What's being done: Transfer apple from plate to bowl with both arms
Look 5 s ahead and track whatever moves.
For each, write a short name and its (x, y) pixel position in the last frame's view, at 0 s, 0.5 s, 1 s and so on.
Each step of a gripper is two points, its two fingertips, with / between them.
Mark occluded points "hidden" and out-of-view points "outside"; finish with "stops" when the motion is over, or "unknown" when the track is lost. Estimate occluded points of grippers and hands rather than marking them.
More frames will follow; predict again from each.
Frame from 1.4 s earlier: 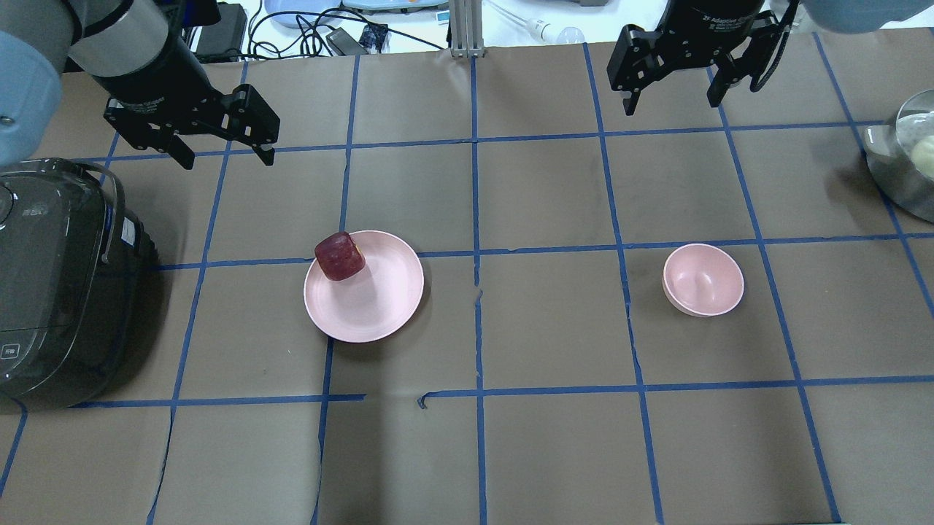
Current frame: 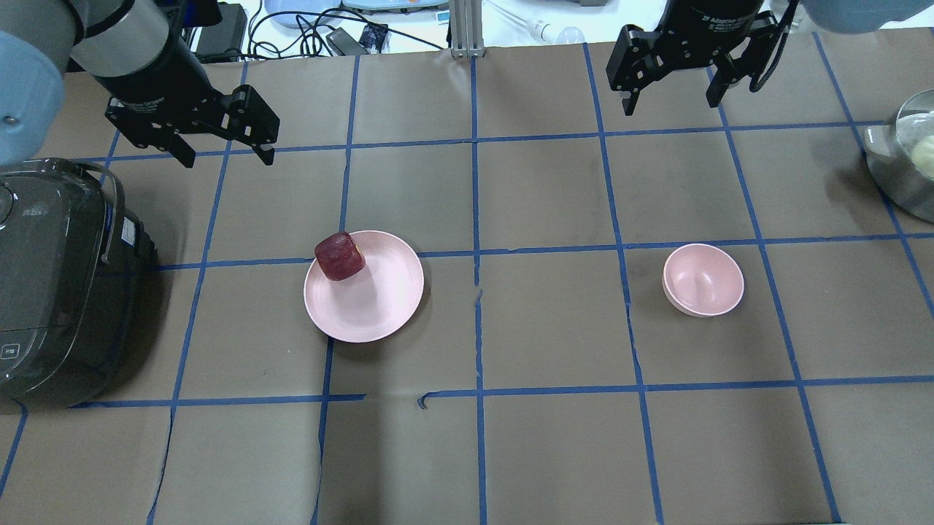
red apple: (339, 257) (339, 257) (339, 257) (339, 257) (339, 257) (339, 257) (339, 257) (343, 256) (353, 240) (386, 237) (448, 251)
small pink bowl: (703, 280) (703, 280) (703, 280) (703, 280) (703, 280) (703, 280) (699, 272) (643, 263) (586, 279) (553, 288) (554, 288)
robot's left gripper: (196, 162)/(268, 159) (194, 159)/(267, 156) (195, 160)/(268, 157) (208, 178)/(279, 172) (259, 220)/(318, 205) (297, 250)/(346, 226) (317, 262)/(363, 239) (325, 268)/(365, 250) (331, 247)/(366, 237) (368, 232)/(406, 227) (431, 250)/(471, 245)
robot's right gripper: (629, 108)/(706, 102) (629, 109)/(706, 103) (629, 110)/(705, 104) (649, 120)/(724, 114) (725, 195)/(788, 193) (718, 268)/(764, 269) (728, 276)/(735, 277) (664, 266)/(667, 266) (583, 287)/(585, 288) (582, 265)/(605, 265) (598, 183)/(667, 183)

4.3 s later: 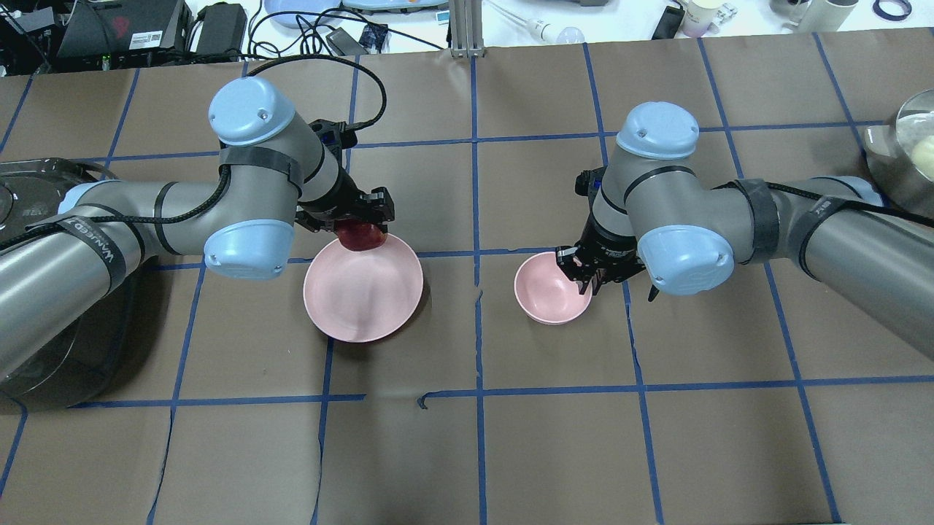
red apple: (359, 230) (421, 245) (484, 260) (537, 269) (548, 283) (554, 293) stops
robot's left gripper: (347, 234)/(384, 227) (401, 239)/(440, 235) (467, 263)/(508, 255) (517, 270)/(558, 259) (530, 285)/(570, 274) (526, 287)/(574, 273) (486, 263)/(542, 248) (374, 243)/(433, 235) (236, 195)/(306, 188) (193, 177)/(269, 170) (194, 177)/(269, 170)
robot's right gripper: (583, 286)/(589, 286) (583, 220)/(634, 221) (618, 146)/(696, 144) (622, 135)/(703, 132) stops

